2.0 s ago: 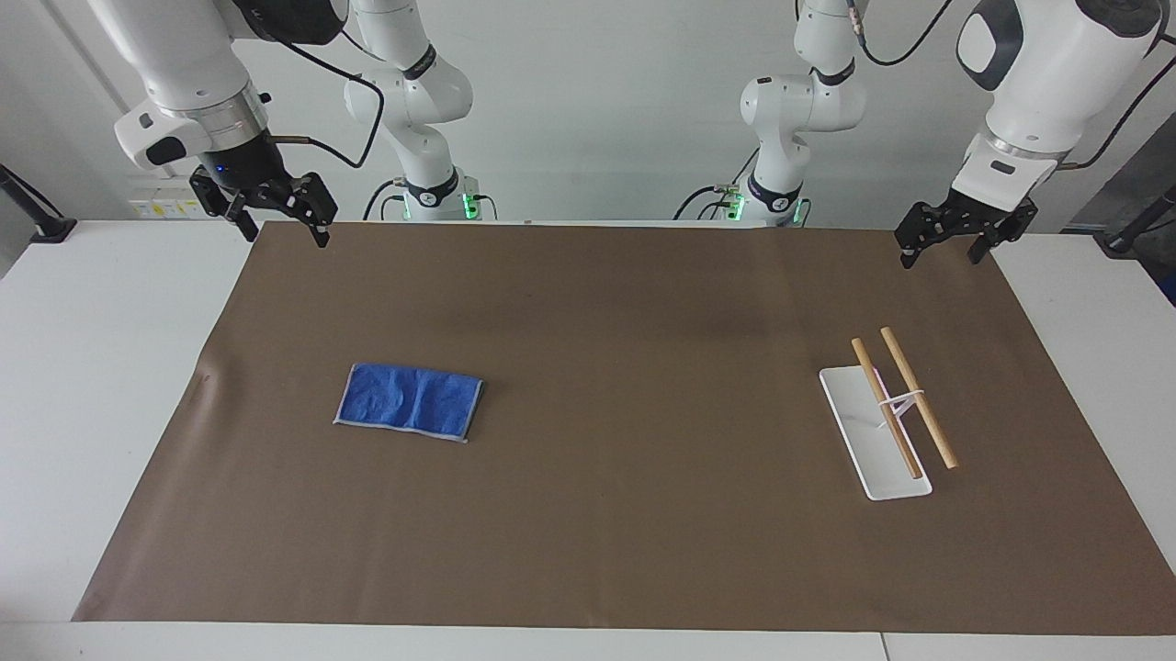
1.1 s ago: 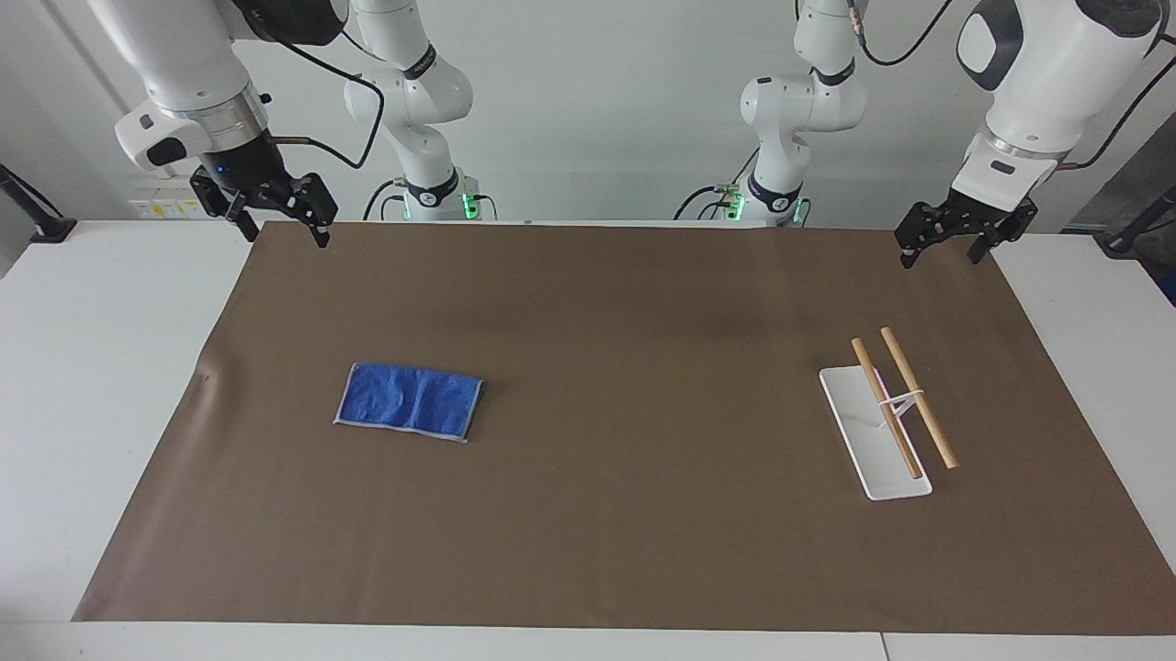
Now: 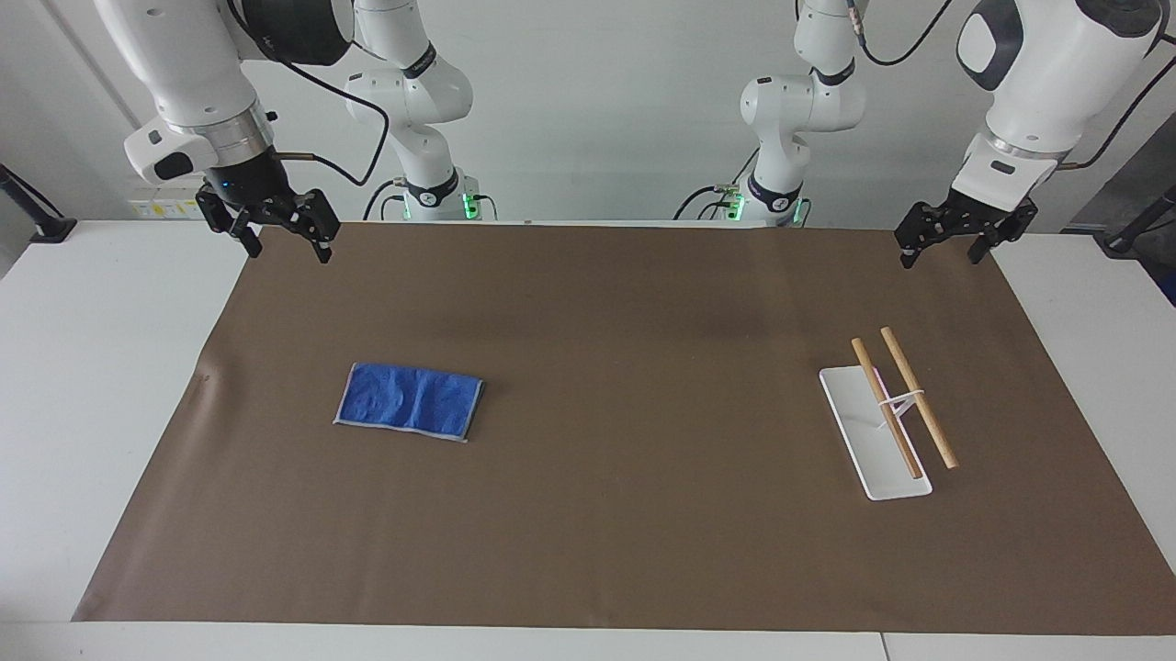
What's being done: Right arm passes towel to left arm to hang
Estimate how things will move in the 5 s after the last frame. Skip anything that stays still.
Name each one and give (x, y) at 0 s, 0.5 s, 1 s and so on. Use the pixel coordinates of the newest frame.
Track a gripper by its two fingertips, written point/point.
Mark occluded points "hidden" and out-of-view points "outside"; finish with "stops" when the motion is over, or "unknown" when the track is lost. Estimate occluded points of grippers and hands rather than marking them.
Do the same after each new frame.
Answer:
blue towel: (410, 400) (410, 400) (410, 400) (410, 400) (410, 400) (412, 401) (419, 404) (439, 400) (476, 381) (531, 359) (612, 337)
robot's right gripper: (258, 251)/(323, 256) (287, 301)/(348, 305) (347, 364)/(403, 362) (363, 395)/(413, 390) (369, 394)/(417, 390) (377, 395)/(414, 392) (395, 397)/(397, 397) (398, 387)/(400, 387) (427, 364)/(429, 364) (511, 337)/(511, 337) (589, 321)/(589, 322)

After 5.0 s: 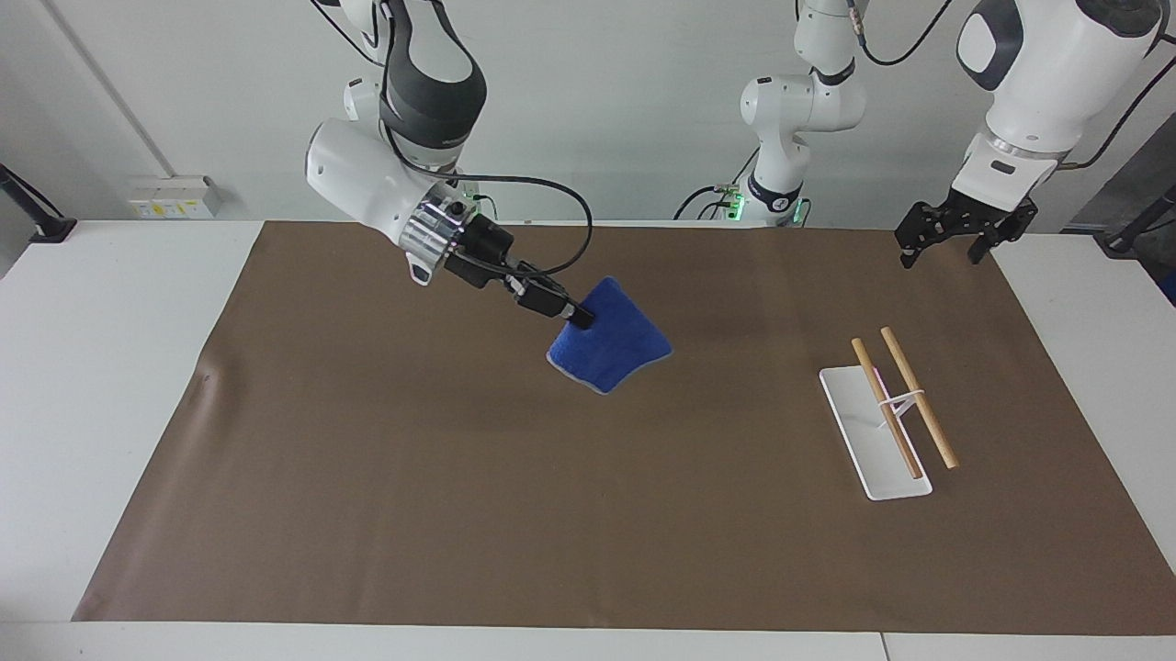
blue towel: (610, 338) (646, 327) (682, 319) (696, 316) (701, 314) (715, 307) stops
robot's left gripper: (910, 263)/(972, 258) (907, 263)/(969, 258) (889, 257)/(950, 253) (860, 288)/(886, 271) (831, 313)/(822, 282) (782, 319)/(766, 290) (759, 333)/(742, 306) (773, 340)/(762, 316) (779, 345)/(769, 324) (771, 342)/(768, 335) (769, 338)/(769, 338)
robot's right gripper: (584, 322)/(584, 323) (662, 299)/(662, 301) (673, 301)/(672, 302) (672, 302)/(672, 303) (675, 301)/(675, 302) (693, 293)/(693, 294) (705, 288)/(705, 289) stops

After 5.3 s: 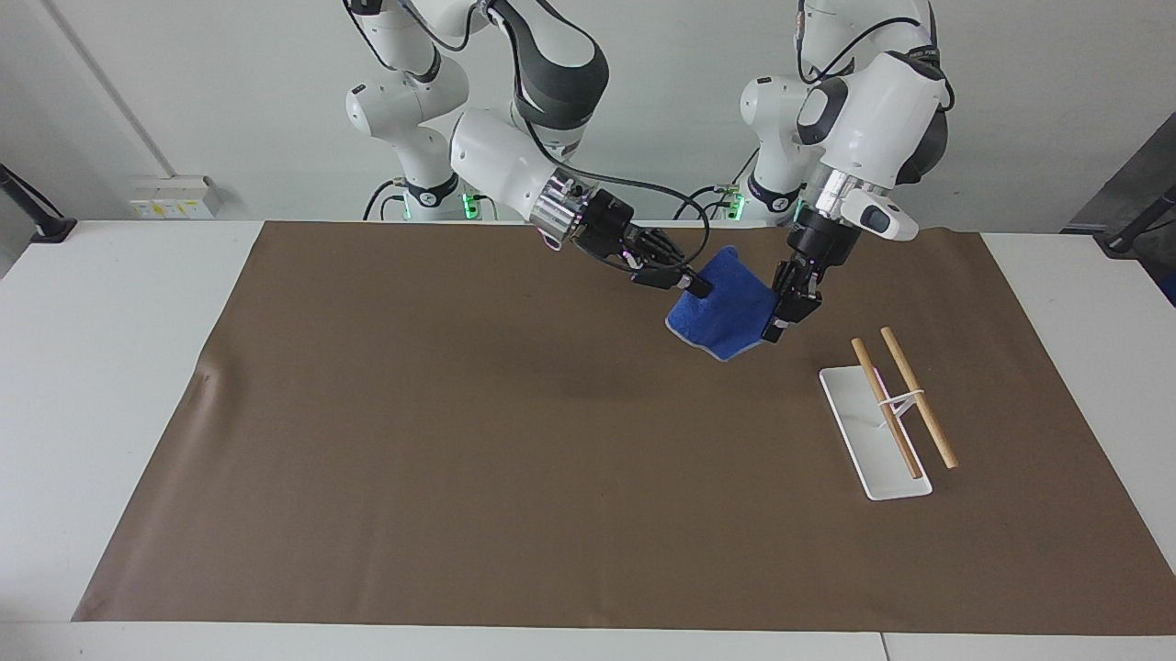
blue towel: (722, 307) (728, 322) (756, 358) (778, 369) (810, 375) (836, 382) (837, 387) (869, 389) (888, 389) (908, 391) (912, 393)
robot's left gripper: (770, 339)/(769, 338) (770, 339)/(770, 338) (783, 342)/(783, 341) (808, 360)/(808, 359) (835, 370)/(836, 370) (869, 367)/(871, 367) (862, 377)/(863, 377) (911, 380)/(912, 380) (938, 380)/(938, 379) (973, 383)/(974, 382) (990, 385)/(990, 384)
robot's right gripper: (706, 290)/(706, 291) (701, 290)/(699, 300) (654, 320)/(663, 327) (561, 377)/(589, 371) (493, 398)/(543, 386) (432, 388)/(491, 377) (312, 336)/(378, 333) (249, 252)/(315, 256) (233, 227)/(295, 235) stops

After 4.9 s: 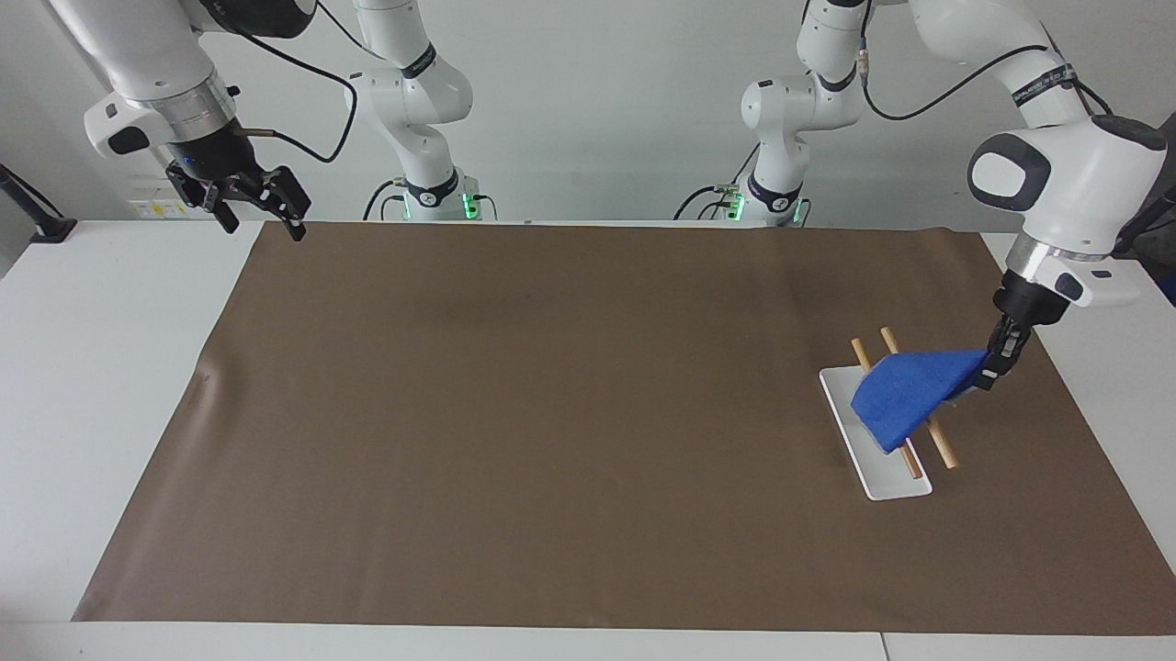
robot's left gripper: (984, 386)/(984, 385) (996, 385)/(997, 384) (994, 388)/(994, 387) (1000, 391)/(1000, 390) (1007, 399)/(1005, 378) (997, 400)/(996, 369) (926, 365)/(962, 340) (916, 316)/(967, 303) (890, 281)/(950, 271) (856, 280)/(917, 274) (862, 285)/(920, 280)

